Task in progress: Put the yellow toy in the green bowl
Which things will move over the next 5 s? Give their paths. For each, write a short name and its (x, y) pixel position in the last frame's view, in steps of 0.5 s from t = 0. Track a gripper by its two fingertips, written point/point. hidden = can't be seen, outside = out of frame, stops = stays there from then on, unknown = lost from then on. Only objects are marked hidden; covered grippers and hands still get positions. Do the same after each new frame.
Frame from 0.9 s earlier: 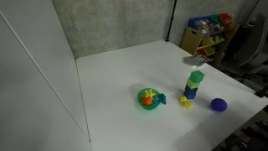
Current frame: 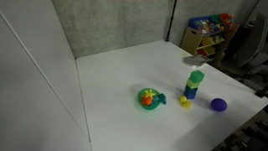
gripper: outside (245, 68)/(235, 70) (223, 81)/(212, 84) (211, 92)/(200, 96) (208, 95)/(197, 99) (205, 97)/(195, 101) (198, 99)/(189, 103) (192, 100)/(183, 104) (189, 100)/(183, 103) (187, 101)/(184, 102) (184, 99)/(181, 100)

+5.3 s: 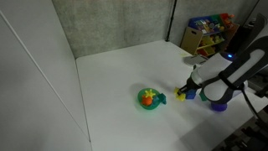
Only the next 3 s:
yellow rubber duck: (180, 94) (169, 89) (161, 90) (155, 94) stops
gripper: (181, 93)/(179, 95) (173, 85)/(170, 87) (161, 87)/(158, 89) (166, 90)/(157, 94) (182, 85)/(172, 87) (211, 70)/(199, 72) (241, 58)/(229, 62)

